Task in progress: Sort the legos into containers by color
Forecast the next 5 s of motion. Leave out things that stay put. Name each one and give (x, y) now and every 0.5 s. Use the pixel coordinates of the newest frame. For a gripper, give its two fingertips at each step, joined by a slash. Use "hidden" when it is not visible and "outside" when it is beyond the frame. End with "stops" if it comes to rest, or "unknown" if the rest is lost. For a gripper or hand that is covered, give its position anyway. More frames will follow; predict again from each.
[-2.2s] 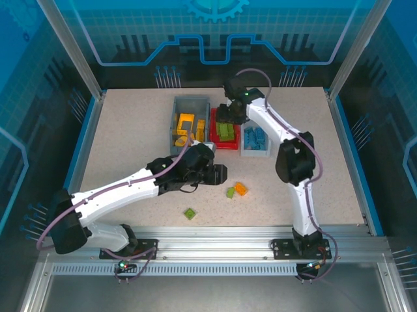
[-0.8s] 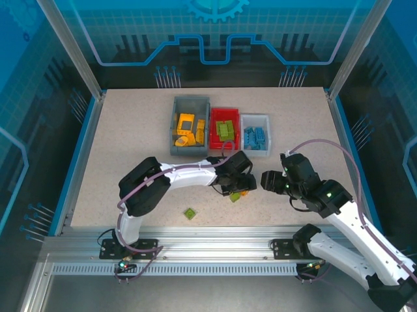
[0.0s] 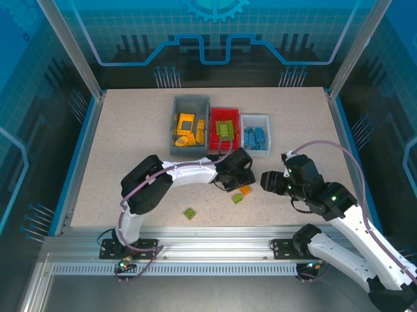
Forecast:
orange lego brick: (244, 189) (245, 189) (244, 190) (228, 167) (212, 143) (199, 124) stops
robot's left gripper: (237, 187)/(250, 182) (234, 192)/(248, 186) (240, 191)/(248, 188) (227, 172)/(234, 169) (186, 123)/(193, 120) (193, 121)/(199, 119) (189, 122)/(200, 119) (191, 146)/(205, 144) (194, 199)/(208, 201) (195, 198)/(209, 199) (191, 176)/(207, 176)
robot's right gripper: (264, 178)/(277, 179) (265, 181)/(279, 183) (265, 183)/(279, 184) (253, 184)/(266, 183) (212, 160)/(226, 156) (188, 141)/(203, 135) (187, 147)/(203, 140) (232, 180)/(249, 177) (234, 198)/(247, 196) (238, 201)/(244, 200) (223, 151)/(229, 150)

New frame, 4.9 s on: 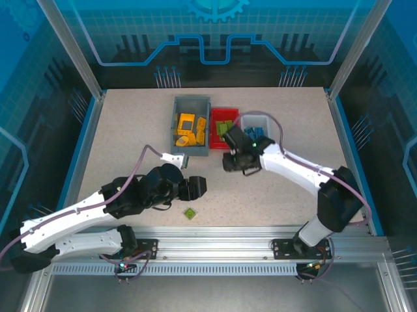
robot's left gripper: (190, 182)/(205, 183) (200, 169)/(217, 171) (197, 172)/(214, 173) (175, 201)/(194, 201) (178, 218)/(197, 210) (183, 218)/(197, 209) (190, 210)/(196, 207) (221, 147)/(228, 144) (227, 125)/(233, 123) (221, 130)/(228, 129) (222, 136)/(230, 135)
robot's right gripper: (228, 165)/(234, 165) (217, 140)/(224, 140) (216, 137)/(226, 137) (215, 167)/(227, 162) (218, 213)/(228, 205) (219, 210)/(230, 202) (222, 207)/(233, 199) (249, 154)/(262, 154) (244, 134)/(256, 136) (243, 138)/(254, 140) (244, 139)/(255, 142)

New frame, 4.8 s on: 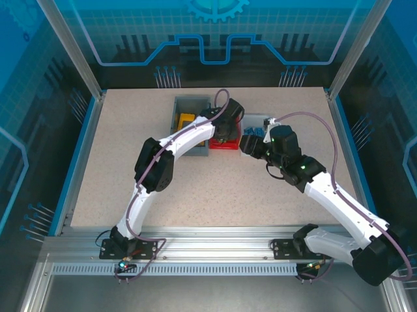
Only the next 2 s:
robot's left gripper: (223, 135)/(230, 135) (220, 136)/(232, 134) (208, 126)/(225, 123) (127, 158)/(151, 148) (125, 167)/(148, 163)
robot's right gripper: (243, 139)/(254, 141) (244, 139)/(255, 142) (249, 143)/(266, 145) (289, 152)/(316, 157) (282, 160)/(305, 162)

